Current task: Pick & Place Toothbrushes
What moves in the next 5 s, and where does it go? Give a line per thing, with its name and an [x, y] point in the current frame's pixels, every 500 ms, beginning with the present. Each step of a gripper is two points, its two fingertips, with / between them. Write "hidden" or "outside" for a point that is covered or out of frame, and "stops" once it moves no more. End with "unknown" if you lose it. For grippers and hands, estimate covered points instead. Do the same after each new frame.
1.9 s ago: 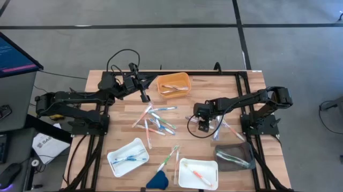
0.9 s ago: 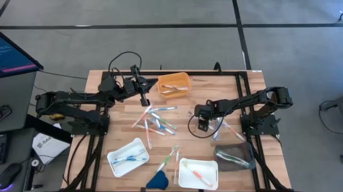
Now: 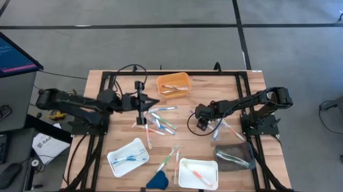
purple and white toothbrush: [202, 121] [203, 121] [203, 122] [197, 111] [185, 92] [178, 89] stops
robot's left gripper: [160, 101]/[160, 101] [149, 138]/[149, 138] [141, 149]/[141, 149] [142, 147]/[142, 147] [143, 145]/[143, 145] [142, 147]/[142, 147] [140, 150]/[140, 150] stops
robot's right gripper: [201, 120]/[205, 114] [202, 120]/[207, 114] [203, 122]/[206, 118] [199, 111]/[199, 111] [183, 85]/[183, 85] [173, 87]/[173, 87] [174, 84]/[174, 84] [171, 83]/[171, 83] [174, 85]/[174, 85] [174, 85]/[175, 82] [173, 87]/[175, 80]

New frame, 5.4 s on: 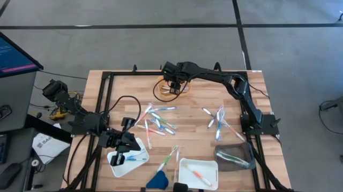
robot's right gripper: [175, 84]/[177, 78] [175, 87]/[177, 82] [177, 98]/[178, 92] [177, 111]/[178, 104] [179, 119]/[179, 112] [181, 122]/[181, 116] [184, 124]/[184, 117] [204, 120]/[206, 113] [211, 118]/[213, 112] [209, 120]/[209, 114] [221, 118]/[222, 115]

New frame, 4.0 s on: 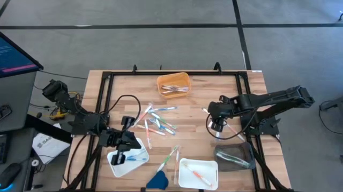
robot's right gripper: [211, 118]/[213, 112] [209, 120]/[209, 114] [221, 118]/[222, 115] [222, 123]/[224, 121] [227, 125]/[228, 123] [235, 129]/[237, 126] [238, 129]/[239, 126] [232, 132]/[232, 129] [233, 132]/[234, 129] stops

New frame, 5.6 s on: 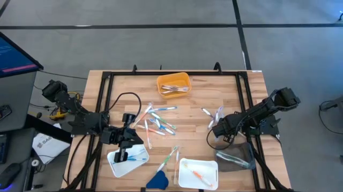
orange and white toothbrush: [232, 129] [226, 126] hidden hidden hidden [211, 117] [207, 103] [205, 107] [204, 114] [203, 131] [202, 150]
robot's left gripper: [143, 143]/[143, 143] [143, 143]/[143, 143] [147, 137]/[147, 137] [155, 117]/[155, 117] [157, 104]/[158, 104] [157, 87]/[157, 87] [155, 73]/[155, 73] [156, 78]/[156, 78] [158, 85]/[158, 85] [158, 90]/[158, 90] [156, 119]/[156, 119]
robot's right gripper: [234, 129]/[234, 128] [230, 126]/[230, 126] [231, 124]/[232, 124] [223, 122]/[223, 122] [214, 120]/[214, 120] [209, 113]/[209, 113] [204, 100]/[204, 100] [202, 104]/[202, 103] [200, 113]/[200, 113] [200, 128]/[200, 128] [199, 153]/[199, 153]

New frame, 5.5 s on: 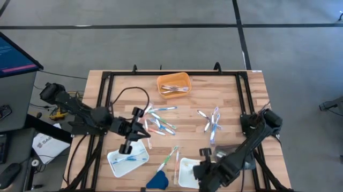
robot's right gripper: [200, 168]/[200, 168] [201, 166]/[201, 166] [201, 169]/[201, 169] [201, 170]/[201, 170] [200, 170]/[200, 168] [196, 169]/[196, 165] [187, 163]/[187, 162] [188, 171]/[188, 171] [185, 168]/[185, 168] [186, 162]/[186, 162] [187, 161]/[187, 161]

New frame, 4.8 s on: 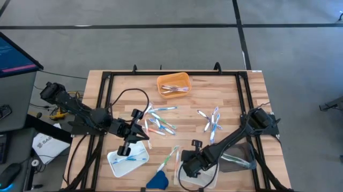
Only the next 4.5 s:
robot's left gripper: [149, 139]/[149, 139] [149, 139]/[149, 139] [149, 139]/[149, 139] [149, 139]/[149, 139] [149, 139]/[149, 139] [149, 139]/[149, 139] [149, 139]/[149, 139] [153, 133]/[153, 133] [149, 126]/[149, 126] [148, 126]/[148, 126]
robot's right gripper: [188, 159]/[188, 159] [185, 164]/[185, 164] [179, 159]/[179, 159] [178, 150]/[178, 150] [180, 154]/[180, 154] [181, 157]/[181, 157] [182, 158]/[182, 158] [180, 154]/[180, 154] [178, 160]/[178, 160] [175, 168]/[175, 168]

